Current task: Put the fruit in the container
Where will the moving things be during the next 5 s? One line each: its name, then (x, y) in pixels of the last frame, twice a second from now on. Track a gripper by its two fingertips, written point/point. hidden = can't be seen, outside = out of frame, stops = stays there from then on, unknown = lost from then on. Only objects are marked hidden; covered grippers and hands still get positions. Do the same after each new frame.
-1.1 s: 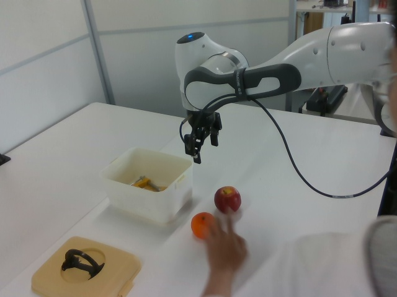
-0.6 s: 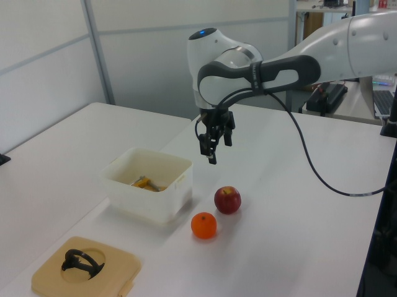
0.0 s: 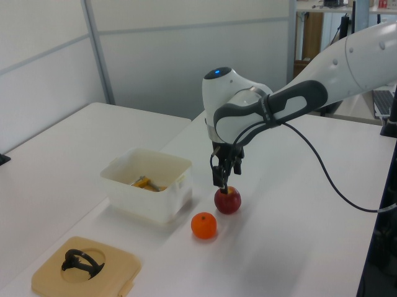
red apple: (228, 200) (228, 200) (223, 192) (200, 166) (177, 162) (173, 183) stops
orange: (203, 225) (203, 225) (203, 225) (203, 225) (203, 225) (203, 225) (203, 225) (203, 225) (202, 224) (197, 219) (189, 201)
gripper: (238, 174)/(225, 192) (232, 190)/(221, 208) (229, 188)/(220, 205) (206, 156)/(192, 169) (181, 155)/(164, 165) (185, 151)/(164, 163) (210, 178)/(193, 195) (218, 202)/(204, 221) (218, 218)/(207, 239) (211, 216)/(202, 231) (201, 198)/(192, 213)

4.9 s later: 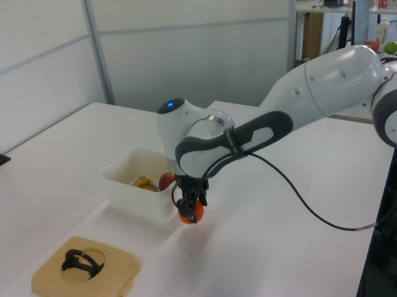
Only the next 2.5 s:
orange: (191, 211) (184, 178) (171, 170) (162, 189) hidden hidden
gripper: (204, 206)/(195, 222) (198, 174)/(188, 187) (182, 157)/(170, 168) (185, 157)/(168, 171) (217, 142)/(202, 158) (219, 143)/(205, 159)

